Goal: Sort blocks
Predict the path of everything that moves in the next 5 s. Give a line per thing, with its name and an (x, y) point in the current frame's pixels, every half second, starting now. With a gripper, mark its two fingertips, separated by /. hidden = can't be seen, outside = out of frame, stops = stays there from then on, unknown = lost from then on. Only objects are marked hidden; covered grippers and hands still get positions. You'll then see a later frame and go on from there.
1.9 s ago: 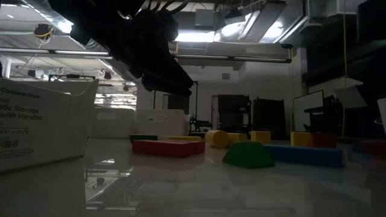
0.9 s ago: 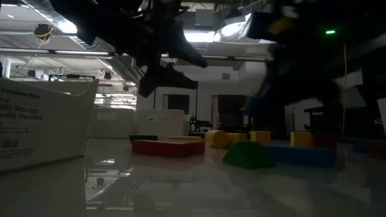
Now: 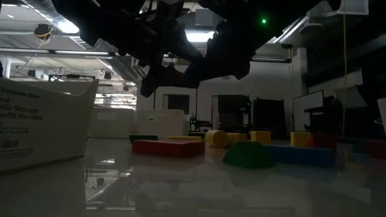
blue cube block: (193, 76) (194, 77) (193, 79) (194, 79) (177, 80) (154, 79) hidden hidden hidden hidden hidden
robot's left gripper: (198, 85)/(207, 68) (200, 82)/(204, 72) (199, 84)/(203, 75) (199, 82)/(203, 74) (185, 80)/(189, 74) (139, 86)/(144, 85) (125, 94)/(133, 93) (138, 93)/(144, 88) (142, 88)/(145, 83) (143, 85)/(144, 79) (143, 85)/(144, 79)
robot's right gripper: (190, 73)/(194, 68) (189, 73)/(194, 67) (186, 73)/(191, 69) (200, 62)/(202, 55) (232, 54)/(229, 50) (276, 78)/(262, 79) (255, 86)/(246, 82) (228, 101)/(232, 100) (230, 117)/(233, 116) (232, 129)/(236, 125) (235, 128)/(236, 124)

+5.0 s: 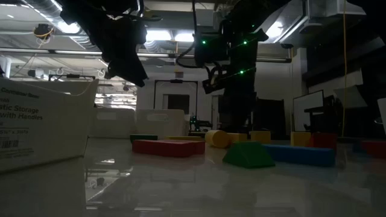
blue arch block: hidden hidden hidden hidden hidden hidden (180, 68) (178, 69) (176, 70) (175, 70) (172, 70)
robot's left gripper: (143, 85)/(144, 79) (143, 85)/(144, 80) (143, 88)/(144, 83) (135, 101)/(137, 95) (153, 85)/(158, 76) (163, 73)/(167, 62) (164, 70)/(169, 58) (167, 66)/(170, 56) (168, 60)/(165, 54) (168, 60)/(165, 55) (168, 56)/(164, 55)
robot's right gripper: (236, 128)/(236, 124) (242, 129)/(239, 124) (239, 136)/(237, 133) (239, 139)/(238, 136) (210, 115)/(209, 112) (183, 75)/(184, 72) (191, 75)/(192, 71) (192, 78)/(193, 75) (188, 79)/(188, 77) (183, 78)/(184, 76) (184, 78)/(185, 77)

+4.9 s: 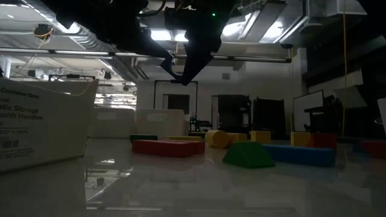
blue arch block: (173, 70) (168, 68) (168, 68) (163, 74) (161, 91) (153, 96) (137, 97) hidden hidden hidden hidden
robot's left gripper: (169, 56)/(165, 54) (168, 57)/(164, 55) (165, 60)/(163, 60) (162, 67)/(160, 66) (156, 81)/(155, 82) (150, 87)/(151, 89) (134, 89)/(137, 91) (120, 91)/(127, 95) (115, 95)/(124, 98) (127, 99)/(135, 101) (157, 82)/(161, 77)
robot's right gripper: (184, 78)/(185, 77) (177, 74)/(178, 73) (175, 74)/(177, 73) (173, 73)/(175, 73) (196, 80)/(196, 79) (243, 86)/(240, 83) (255, 82)/(252, 78) (255, 82)/(252, 77) (257, 71)/(254, 67) (304, 68)/(303, 67) (302, 110)/(301, 112)

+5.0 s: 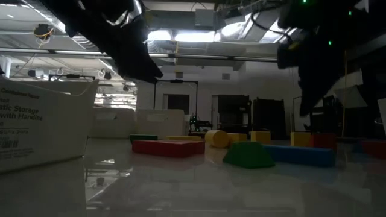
yellow cube block: (301, 139) (288, 139) (283, 139) (282, 139) (281, 139) (280, 139) (279, 139) (279, 139) (279, 139) (278, 139) hidden
robot's left gripper: (157, 82)/(161, 77) (157, 74)/(158, 66) (157, 72)/(156, 63) stops
robot's right gripper: (302, 110)/(301, 112) (303, 132)/(301, 131) (298, 132)/(295, 130) (287, 128)/(283, 125) (278, 137)/(273, 132) (272, 124)/(267, 121) (279, 126)/(273, 123) (279, 126)/(272, 122) (286, 132)/(274, 125) (287, 144)/(275, 138) (277, 140)/(273, 138)

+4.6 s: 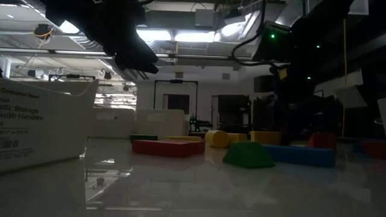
green half-round block: (144, 139) (144, 139) (144, 139) (144, 139) (144, 139) (144, 139) (144, 139) (144, 139) (145, 136) (153, 112) (166, 80)
white labelled plastic bin: (45, 124) (45, 124) (45, 124) (45, 124) (45, 124) (45, 124) (45, 123) (45, 121) (41, 112) stops
robot's left gripper: (157, 71)/(156, 62) (156, 72)/(157, 61) (156, 66)/(154, 55) (166, 80)/(161, 71) (156, 101)/(151, 95) (154, 120)/(151, 116) (148, 140)/(145, 140) (140, 143)/(138, 143) (141, 143)/(139, 143) (149, 114)/(147, 112) (166, 74)/(167, 73)
robot's right gripper: (282, 142)/(273, 137) (280, 139)/(275, 138) (313, 85)/(308, 90) outside outside outside outside outside outside outside outside

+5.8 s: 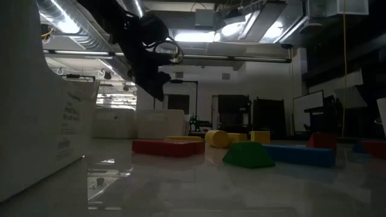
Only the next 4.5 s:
long green block: hidden hidden hidden (250, 98) (184, 80) (163, 82) hidden hidden hidden hidden
long blue block: (298, 155) (298, 155) (264, 153) (244, 151) stops
green triangular block: (249, 155) (249, 155) (244, 155) stops
yellow cylinder block: (217, 139) (217, 139) (216, 139) (211, 139) (200, 138) (187, 138) (173, 138) (156, 137) (129, 137) (103, 137)
white labelled plastic bin: (40, 110) (40, 110) (39, 110) (39, 110) (39, 110) (39, 110) (39, 110) (38, 110) (35, 112) (36, 120)
robot's left gripper: (156, 96)/(161, 99) (166, 97)/(171, 99) (135, 85)/(131, 78) (95, 68)/(81, 56) (77, 61)/(57, 46) (68, 50)/(44, 27) (46, 36)/outside outside outside outside
robot's right gripper: outside outside outside (236, 84)/(228, 85) (172, 77)/(173, 75) (162, 86)/(165, 86) (160, 102)/(164, 102) (163, 102)/(170, 99) (177, 75)/(181, 74) (201, 66)/(199, 67)

